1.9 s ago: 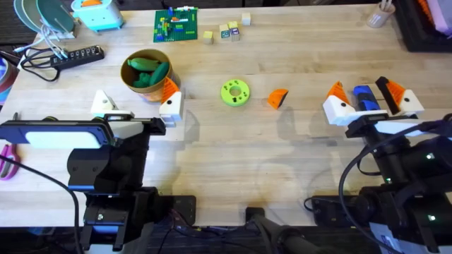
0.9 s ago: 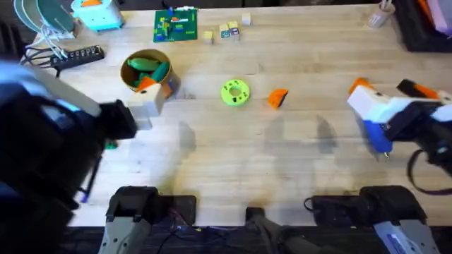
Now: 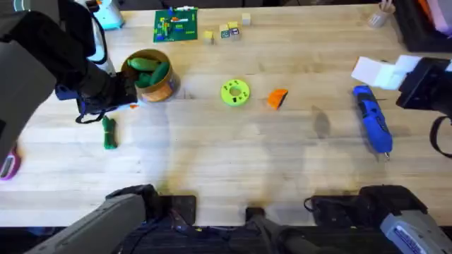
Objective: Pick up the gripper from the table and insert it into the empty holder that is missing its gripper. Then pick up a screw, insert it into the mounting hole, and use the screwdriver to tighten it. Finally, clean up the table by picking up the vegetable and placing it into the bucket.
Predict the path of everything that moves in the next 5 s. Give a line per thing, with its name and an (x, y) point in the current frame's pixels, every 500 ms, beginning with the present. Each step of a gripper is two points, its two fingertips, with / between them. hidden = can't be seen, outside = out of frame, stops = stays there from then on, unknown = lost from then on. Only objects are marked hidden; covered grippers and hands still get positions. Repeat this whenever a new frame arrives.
left gripper: (99, 81)/(133, 107) (169, 64)/(206, 80) (208, 56)/(266, 77) (201, 46)/(270, 63) (192, 59)/(261, 82) (185, 82)/(247, 116) (186, 87)/(246, 120) (188, 92)/(245, 124) (188, 93)/(245, 125) (190, 95)/(246, 126) (192, 99)/(247, 125)
right gripper: (359, 75)/(392, 64) (355, 92)/(381, 76) (349, 129)/(367, 104) (349, 129)/(367, 104) (349, 129)/(367, 104) (349, 129)/(367, 104) (349, 129)/(367, 104) (349, 129)/(367, 104) (343, 122)/(362, 98) (333, 113)/(352, 90) (295, 116)/(312, 92)

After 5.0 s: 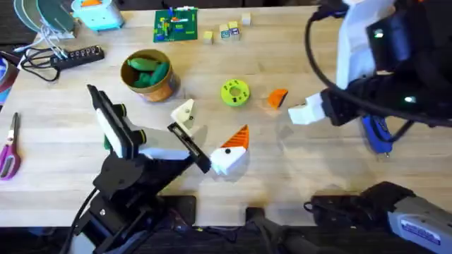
orange gripper fingertip: (278, 98) (278, 98) (278, 98) (276, 100) (259, 102) (238, 103) (217, 105) (209, 107) (203, 110) (198, 112) (196, 111)
right gripper: (295, 116)/(312, 92) (273, 112)/(290, 87) (273, 109)/(288, 87) (277, 104)/(285, 95) (261, 102)/(267, 99) (241, 100)/(246, 103) (221, 99)/(225, 106) (213, 101)/(218, 108) (207, 102)/(212, 110) (200, 104)/(205, 112) (197, 103)/(203, 111)

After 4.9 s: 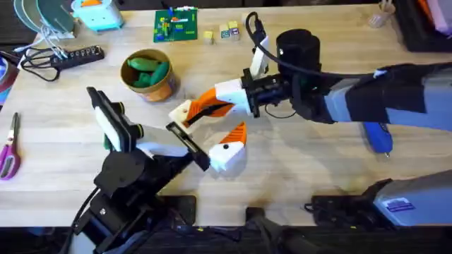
orange gripper fingertip: (196, 111) (196, 111) (196, 110) (196, 110) (200, 111) (203, 112) (206, 114) (210, 115) stops
left gripper: (190, 100)/(244, 121) (191, 99)/(245, 123) (190, 99)/(245, 122) (190, 98)/(245, 123) (193, 99)/(247, 126) (196, 99)/(249, 129) (210, 102)/(252, 134) (229, 108)/(255, 139) stops
right gripper: (197, 103)/(203, 111) (197, 102)/(203, 110) (196, 102)/(201, 110) (195, 101)/(201, 110) (195, 101)/(202, 111) (196, 101)/(203, 112) (198, 98)/(206, 114) (203, 90)/(213, 109) (214, 69)/(227, 82) (225, 65)/(245, 64) (232, 97)/(249, 85)

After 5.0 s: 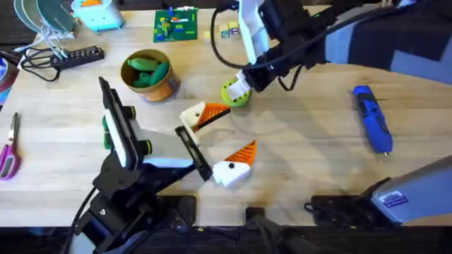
lime green round screw holder: (235, 92) (235, 92) (234, 92) (236, 92) (250, 86) (251, 84) (253, 83) stops
right gripper: (232, 97)/(249, 85) (231, 101)/(246, 90) (230, 104)/(242, 94) (234, 101)/(238, 97) (246, 95)/(251, 91) (248, 92)/(252, 89) (249, 90)/(254, 87) (249, 81)/(253, 78) (243, 78)/(247, 75) (216, 99)/(220, 96) (199, 111)/(204, 108)

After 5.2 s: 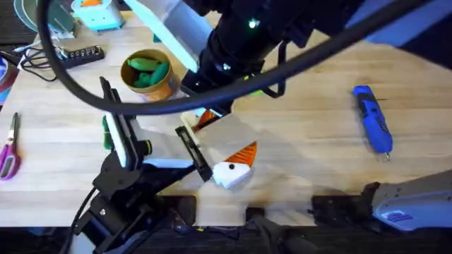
orange gripper fingertip: (211, 115) (211, 115) (211, 115) (211, 115) (211, 115) (211, 115) (211, 115) (211, 115) (213, 117) (224, 129) (224, 129)
small black screw: hidden hidden hidden hidden hidden (198, 114) (198, 114) (198, 114) (199, 117) (208, 131) (208, 131)
left gripper: (231, 109)/(256, 141) (231, 109)/(256, 141) (231, 109)/(256, 141) (231, 109)/(256, 141) (231, 109)/(256, 141) (231, 109)/(256, 141) (231, 109)/(256, 141) (231, 109)/(256, 141) (232, 112)/(254, 138) (242, 123)/(244, 125) (242, 123)/(244, 125)
right gripper: (198, 112)/(202, 109) (196, 116)/(201, 113) (195, 117)/(201, 113) (189, 126)/(210, 109) (202, 116)/(231, 93) (261, 88)/(288, 64) (291, 118)/(321, 93) (291, 146)/(311, 110) (283, 160)/(291, 113) (280, 155)/(289, 113) (315, 128)/(332, 98)

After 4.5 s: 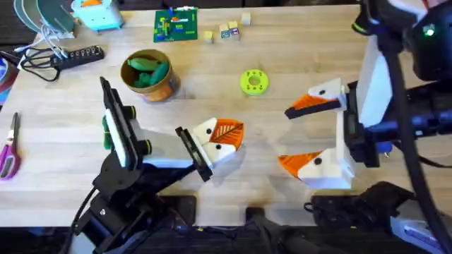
blue electric screwdriver: (373, 121) (373, 121) (373, 121) (373, 121) (373, 121) (373, 121) (373, 121) (373, 121) (372, 119) (371, 117) (378, 104)
right gripper: (278, 157)/(286, 114) (313, 130)/(329, 99) (348, 103)/(373, 85) (365, 94)/(397, 83) (360, 98)/(394, 89) (353, 102)/(392, 98) (349, 106)/(390, 101) (345, 109)/(387, 104) (349, 106)/(385, 103) (354, 102)/(383, 101) (368, 86)/(391, 89)

